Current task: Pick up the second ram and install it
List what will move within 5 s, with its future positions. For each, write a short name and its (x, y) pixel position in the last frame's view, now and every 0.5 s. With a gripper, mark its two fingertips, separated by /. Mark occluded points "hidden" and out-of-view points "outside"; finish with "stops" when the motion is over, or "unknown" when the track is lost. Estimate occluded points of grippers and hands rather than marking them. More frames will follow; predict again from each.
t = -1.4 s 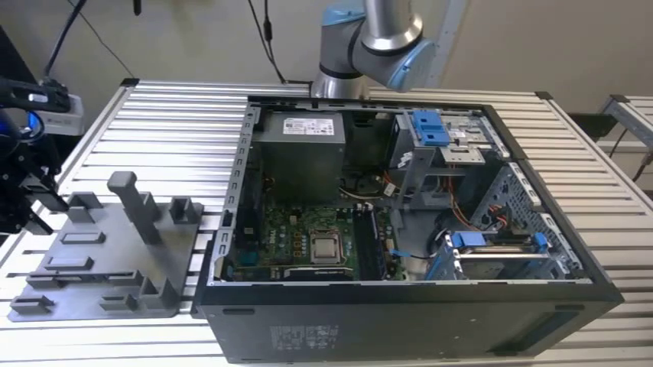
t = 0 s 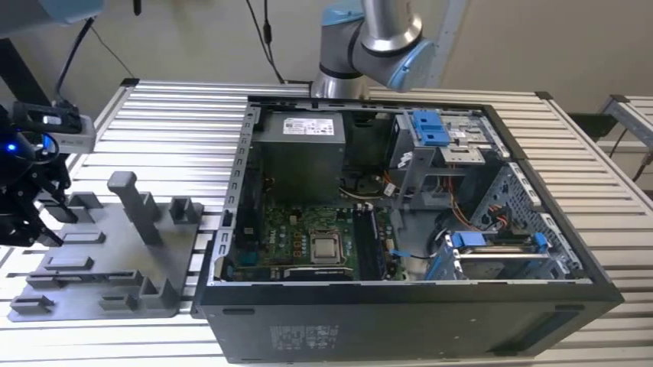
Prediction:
gripper: (67, 224)/(55, 247) (67, 225)/(55, 247) (70, 230)/(57, 252) (72, 236)/(60, 258) (74, 242)/(62, 264) (76, 247)/(65, 270) (78, 252)/(67, 275) (80, 257)/(71, 279) (84, 260)/(74, 283) (85, 264)/(76, 286) (86, 266)/(76, 288)

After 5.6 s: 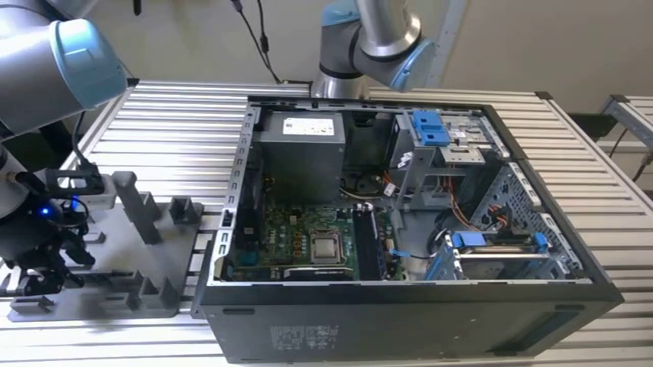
RAM stick: (84, 278) (84, 278) (84, 278) (83, 278) (83, 277) (83, 276) (80, 274) (77, 272) (75, 269) (68, 263) (62, 256)
gripper: (86, 266)/(76, 289) (86, 266)/(76, 289) (84, 269)/(78, 285) (82, 275)/(80, 280) (82, 276)/(81, 278) (82, 276)/(81, 278) (82, 276)/(81, 278) (80, 275)/(80, 277) (76, 270)/(75, 272) (68, 261)/(67, 263) (61, 254)/(60, 256)

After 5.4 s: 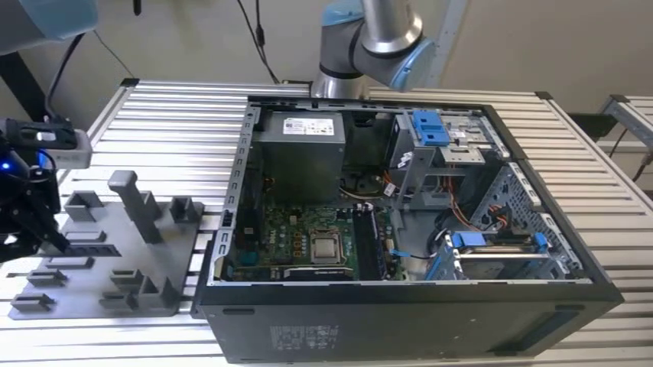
RAM stick: (57, 251) (53, 246) (49, 241) (45, 236) (42, 232) (38, 227) (34, 222) (30, 217) (25, 211) (21, 206) (16, 202)
gripper: (58, 251)/(57, 253) (55, 247)/(54, 249) (51, 241)/(50, 243) (48, 237)/(47, 239) (46, 232)/(45, 234) (41, 227)/(40, 229) (37, 222)/(35, 224) (32, 217)/(31, 219) (25, 210)/(24, 212) (21, 204)/(19, 207) (16, 200)/(15, 202)

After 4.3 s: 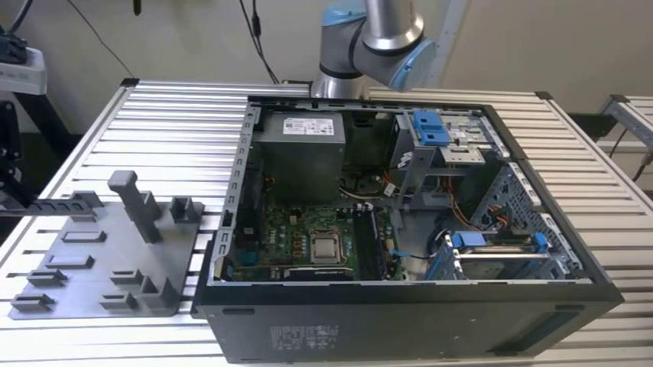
RAM stick: (22, 208) (18, 204) (12, 198) (5, 190) (1, 181) (0, 171) (0, 158) (0, 146) (0, 135) stops
gripper: (22, 206)/(20, 208) (18, 202)/(17, 204) (14, 197)/(12, 200) (4, 188)/(2, 190) outside outside outside outside outside stops

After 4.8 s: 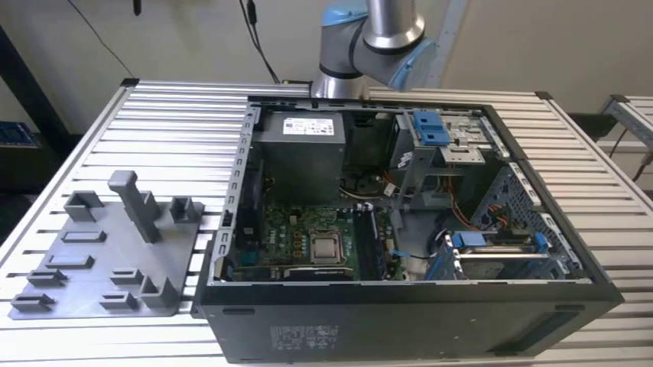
RAM stick: (0, 135) (3, 134) (5, 133) (8, 133) (25, 132) (50, 132) (75, 131) (101, 131) (126, 131) (150, 131) (174, 131)
gripper: outside outside outside outside (19, 127)/(17, 129) (47, 126)/(45, 129) (74, 126)/(72, 128) (98, 126)/(97, 128) (122, 126)/(121, 128) (146, 125)/(145, 128) (170, 125)/(169, 127)

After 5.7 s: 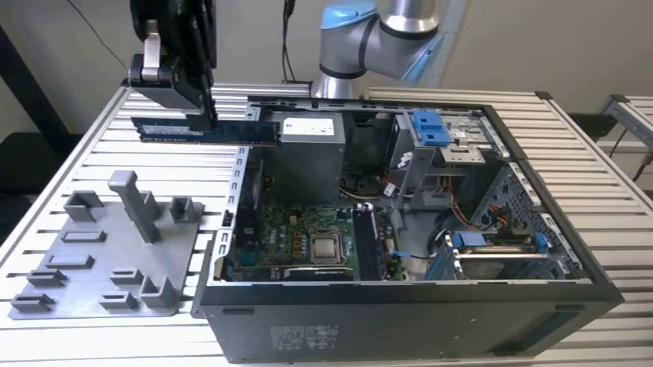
RAM stick: (206, 131) (228, 131) (251, 131) (273, 131) (296, 131) (321, 131) (344, 131) (366, 131) (383, 132) (400, 132) (417, 132)
gripper: (203, 125)/(202, 127) (226, 125)/(226, 127) (248, 125)/(248, 127) (270, 124)/(270, 127) (294, 124)/(293, 126) (317, 124)/(317, 126) (340, 124)/(341, 126) (364, 123)/(364, 126) (386, 123)/(386, 125) (408, 123)/(409, 125) (430, 123)/(430, 125)

